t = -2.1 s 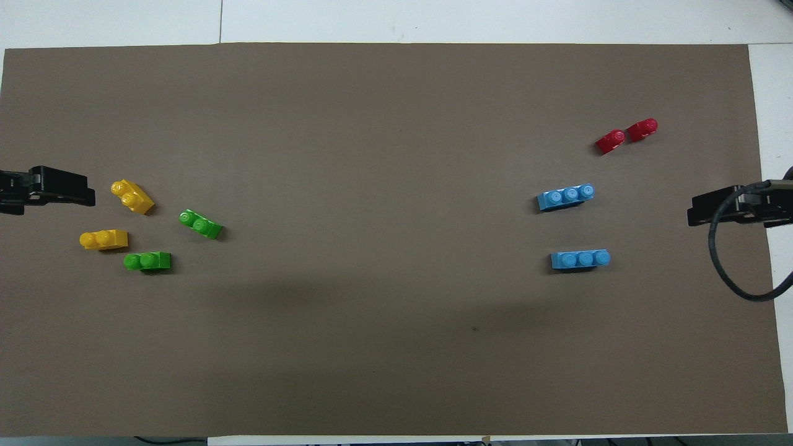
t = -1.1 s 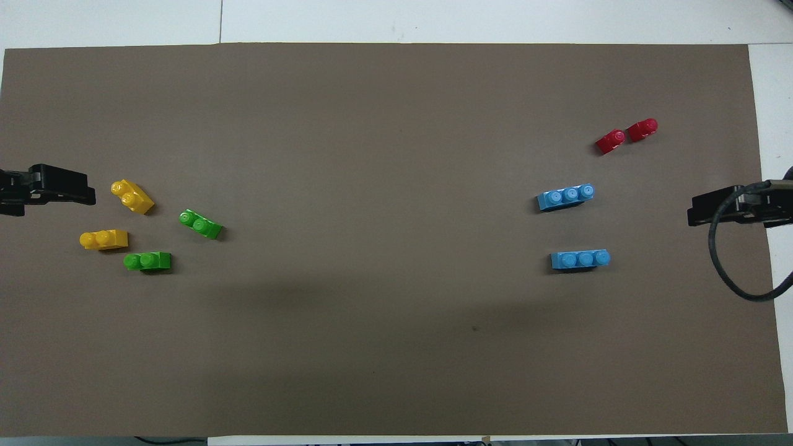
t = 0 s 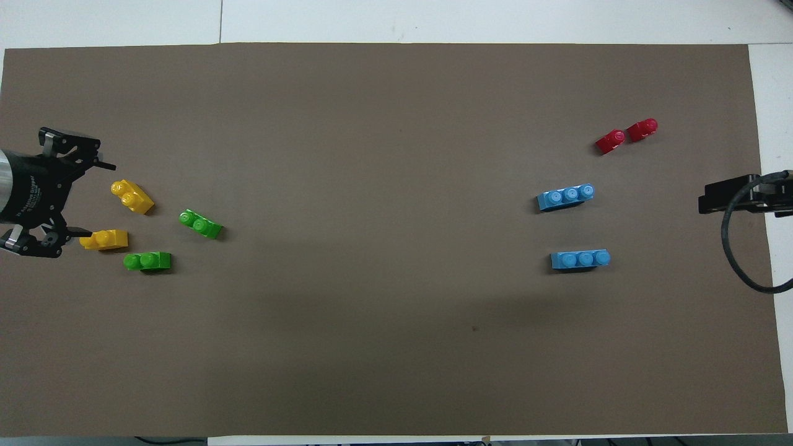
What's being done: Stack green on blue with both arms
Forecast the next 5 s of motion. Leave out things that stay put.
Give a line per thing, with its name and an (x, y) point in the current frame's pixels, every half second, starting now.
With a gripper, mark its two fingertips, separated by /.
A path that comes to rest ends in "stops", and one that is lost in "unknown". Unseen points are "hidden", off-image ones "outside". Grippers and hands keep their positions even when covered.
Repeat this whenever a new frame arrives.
green toy brick: (201, 224) (201, 224) (201, 224) (201, 224) (201, 224) (201, 224) (201, 224) (202, 223) (192, 210) (166, 189) (154, 195)
robot's left gripper: (108, 172)/(87, 232) (144, 207)/(122, 260) (172, 199)/(154, 246) (185, 189)/(171, 233) (196, 194)/(179, 234) (201, 199)/(183, 238) (201, 205)/(188, 232) (199, 211)/(192, 225) (186, 191)/(178, 206) (167, 171)/(159, 189) (151, 182)/(142, 202)
robot's right gripper: (778, 206)/(706, 203) (792, 190)/(722, 179) (703, 220)/(666, 171) (627, 208)/(618, 155) (598, 203)/(590, 156) (591, 206)/(580, 162) (589, 201)/(579, 158) (589, 201)/(578, 160) (583, 203)/(574, 161) (585, 201)/(575, 165) (581, 191)/(577, 176)

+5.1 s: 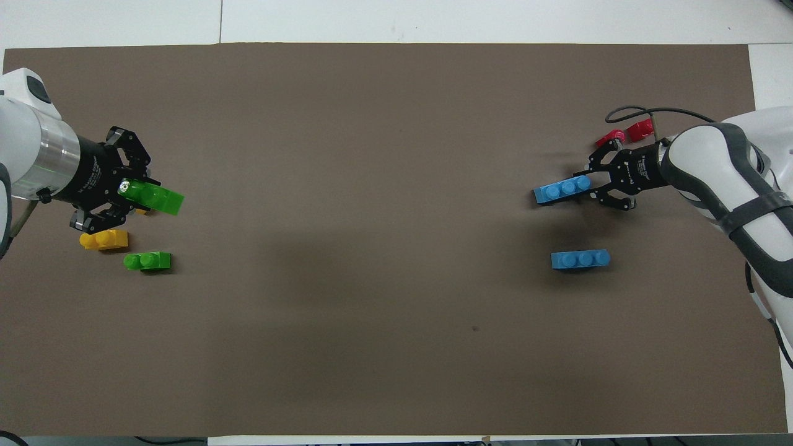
green toy brick: (152, 196) (154, 192) (155, 191) (191, 190) (274, 207) (318, 213) (354, 217) (367, 218) (374, 218) stops
long blue toy brick: (563, 190) (506, 178) (425, 174) (388, 207) (392, 210) (388, 213) stops
robot's left gripper: (151, 183)/(143, 203) (147, 182)/(146, 204) (148, 182)/(147, 204) (201, 182)/(202, 203) (269, 199)/(270, 219) (316, 208)/(317, 227) (345, 208)/(347, 225) (358, 209)/(359, 225) (365, 209)/(366, 226) stops
robot's right gripper: (580, 191)/(576, 176) (529, 168)/(528, 151) (414, 200)/(413, 182) (410, 216)/(410, 199) (412, 219)/(412, 203) (404, 224)/(404, 209) stops

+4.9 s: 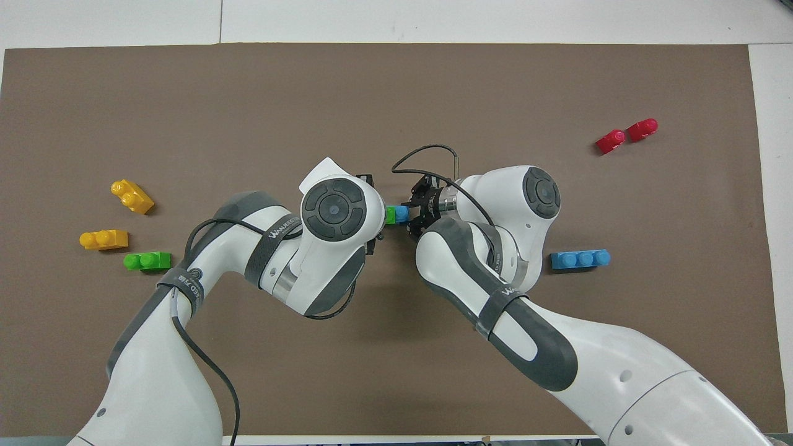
robot's left gripper: (369, 205)/(369, 221) (366, 202)/(367, 218) (366, 201)/(365, 227) (351, 187)/(349, 233) (298, 172)/(294, 223) (220, 155)/(212, 210) (130, 160)/(106, 215) (109, 186)/(56, 222) (96, 206)/(29, 217) (79, 211)/(9, 219) (75, 214)/(7, 227)
robot's right gripper: (405, 222)/(405, 206) (405, 222)/(405, 206) (405, 222)/(405, 206) (405, 222)/(405, 206) (404, 232)/(406, 203) (408, 227)/(410, 184) (450, 191)/(452, 142) (517, 178)/(505, 125) (596, 192)/(564, 143) (702, 215)/(646, 184) (748, 216)/(677, 212)

